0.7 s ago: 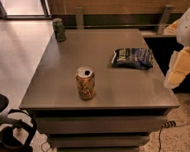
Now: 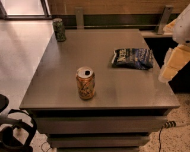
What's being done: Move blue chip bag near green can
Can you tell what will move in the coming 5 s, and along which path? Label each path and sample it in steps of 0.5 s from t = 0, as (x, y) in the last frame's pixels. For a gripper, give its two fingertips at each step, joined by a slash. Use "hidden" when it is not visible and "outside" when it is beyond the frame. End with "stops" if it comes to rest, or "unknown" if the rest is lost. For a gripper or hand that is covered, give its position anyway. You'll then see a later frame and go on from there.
robot gripper: (162, 80)/(164, 29) (153, 75)/(159, 32) (150, 70)/(159, 33) (150, 66)/(161, 33) (153, 66)/(162, 35) (154, 67)/(162, 37) (147, 68)/(155, 39) (140, 71)/(146, 44) (135, 72)/(141, 48) (133, 70)/(139, 51) (133, 67)/(138, 54)

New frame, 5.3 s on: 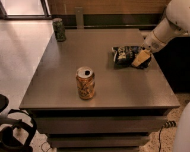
blue chip bag: (132, 57) (131, 54) (126, 46) (118, 37) (107, 31) (100, 27) (94, 27) (88, 29) (83, 30) (79, 30) (78, 30)
robot gripper: (134, 65)/(137, 55) (133, 62)/(137, 52) (128, 53)/(132, 44) (120, 45)/(123, 35) (110, 39)/(113, 30) (102, 34)/(105, 26) (96, 34)/(99, 26) (91, 36)/(94, 27) (86, 36)/(88, 28) (82, 36)/(85, 28) (82, 37)/(84, 29)

